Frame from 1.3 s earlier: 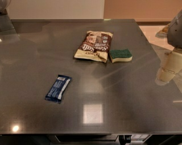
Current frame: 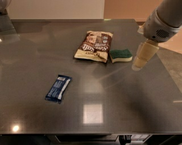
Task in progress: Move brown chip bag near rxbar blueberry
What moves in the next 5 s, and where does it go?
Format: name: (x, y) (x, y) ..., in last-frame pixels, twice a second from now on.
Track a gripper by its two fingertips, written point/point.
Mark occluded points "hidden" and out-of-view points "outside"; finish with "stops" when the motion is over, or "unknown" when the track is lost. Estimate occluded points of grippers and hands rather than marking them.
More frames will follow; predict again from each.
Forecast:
brown chip bag: (94, 46) (94, 46) (94, 46) (94, 46) (94, 46) (94, 46) (94, 46) (94, 46) (94, 46) (91, 47) (86, 49)
robot gripper: (136, 69)/(139, 31) (122, 63)/(127, 30) (109, 59)/(115, 32) (103, 60)/(109, 34) (98, 60)/(104, 37) (98, 61)/(104, 39) (97, 61)/(103, 40) (98, 59)/(102, 42) (98, 55)/(100, 48) (95, 53)/(97, 47) (92, 54)/(94, 48)

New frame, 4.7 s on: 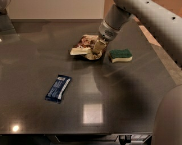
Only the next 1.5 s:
brown chip bag: (90, 47) (84, 51) (78, 55) (75, 58)
robot gripper: (94, 53)/(96, 47) (90, 55)/(92, 49) (86, 59)/(87, 53) (83, 62)/(85, 55)

